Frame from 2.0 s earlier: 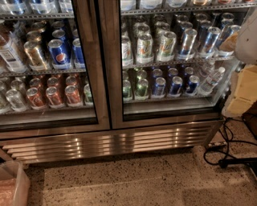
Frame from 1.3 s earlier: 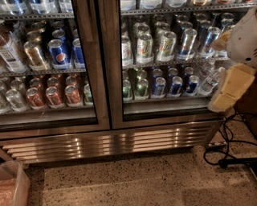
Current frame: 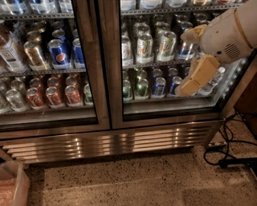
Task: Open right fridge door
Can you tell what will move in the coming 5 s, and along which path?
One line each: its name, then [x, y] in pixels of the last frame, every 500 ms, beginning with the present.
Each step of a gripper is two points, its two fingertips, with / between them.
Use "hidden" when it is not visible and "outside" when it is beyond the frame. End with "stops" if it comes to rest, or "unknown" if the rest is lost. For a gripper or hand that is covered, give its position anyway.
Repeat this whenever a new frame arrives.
gripper: [182, 37]/[177, 92] [177, 33]/[171, 88] [165, 27]/[159, 80] [159, 25]/[155, 75] [158, 24]/[153, 74] [154, 17]/[148, 66] [145, 14]/[141, 58] [133, 11]/[131, 50] [115, 8]/[117, 39] [110, 6]/[113, 37] [111, 8]/[115, 38]

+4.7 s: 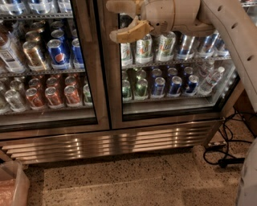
gripper: [108, 5]/[111, 36] [113, 9]/[116, 39] [125, 18]/[127, 47] [130, 22]/[131, 49] [130, 17]/[130, 45] [126, 10]/[126, 39] [119, 8]/[120, 36] [107, 6]/[109, 34] [94, 6]/[99, 33] [93, 7]/[97, 29] [94, 8]/[96, 20]

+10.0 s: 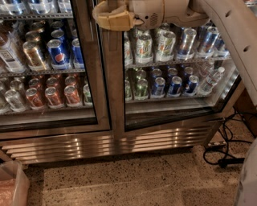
gripper: [94, 10]/[95, 15] [95, 11]/[95, 15] [95, 12]/[95, 16] [95, 12]/[96, 17] [95, 13]/[96, 17] [96, 13]/[96, 18] [97, 14]/[97, 19] [97, 15]/[98, 20] [98, 16]/[99, 21] stops

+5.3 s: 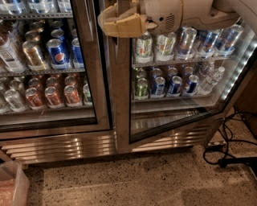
gripper: [100, 17]/[100, 21] [101, 17]/[101, 22] [102, 17]/[102, 23] [101, 17]/[102, 25] [100, 18]/[103, 34] [101, 11]/[110, 49] [103, 7]/[116, 55] [108, 5]/[117, 55] [128, 0]/[126, 53] [148, 0]/[135, 68] [175, 0]/[155, 68]

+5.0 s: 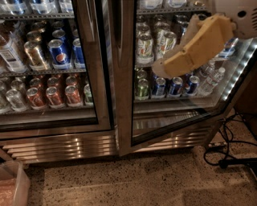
gripper: [175, 0]/[155, 68] [223, 0]/[196, 55] outside outside outside outside outside outside outside outside outside

